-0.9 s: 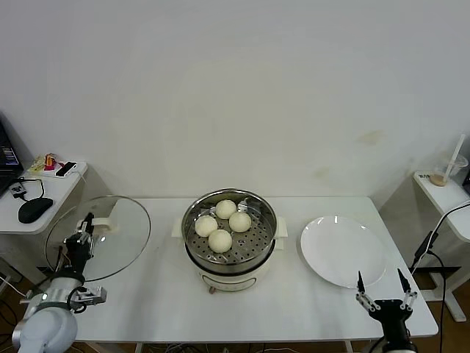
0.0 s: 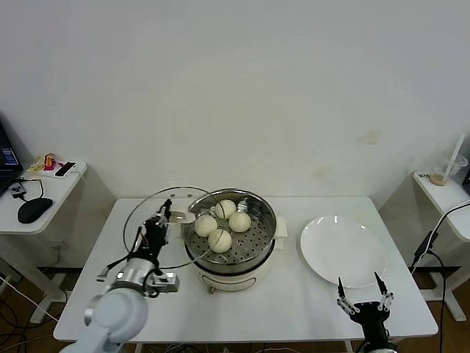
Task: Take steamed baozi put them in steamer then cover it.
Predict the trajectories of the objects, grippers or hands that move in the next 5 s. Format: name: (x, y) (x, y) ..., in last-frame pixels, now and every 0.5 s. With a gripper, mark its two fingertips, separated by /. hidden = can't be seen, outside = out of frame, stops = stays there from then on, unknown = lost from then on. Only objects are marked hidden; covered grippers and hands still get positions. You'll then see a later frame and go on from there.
glass lid with white handle: (174, 227) (191, 224) (210, 224) (226, 225) stops
robot's left gripper: (166, 199)/(167, 201) (184, 198)/(185, 200) (206, 193)/(207, 195) (220, 196)/(220, 198) (225, 199)/(225, 201) (227, 200)/(228, 202) (227, 195)/(230, 208) (208, 206)/(221, 227) (148, 227)/(182, 238) (124, 272)/(158, 271) (121, 293)/(155, 288)
robot's right gripper: (375, 273)/(341, 277) (365, 274)/(333, 278) (357, 278)/(325, 282) (353, 278)/(322, 284) (351, 280)/(321, 285) (350, 280)/(320, 286) (350, 281)/(319, 287) (354, 282)/(324, 288) (359, 284)/(328, 291) (355, 293)/(325, 301) (348, 303)/(318, 311)

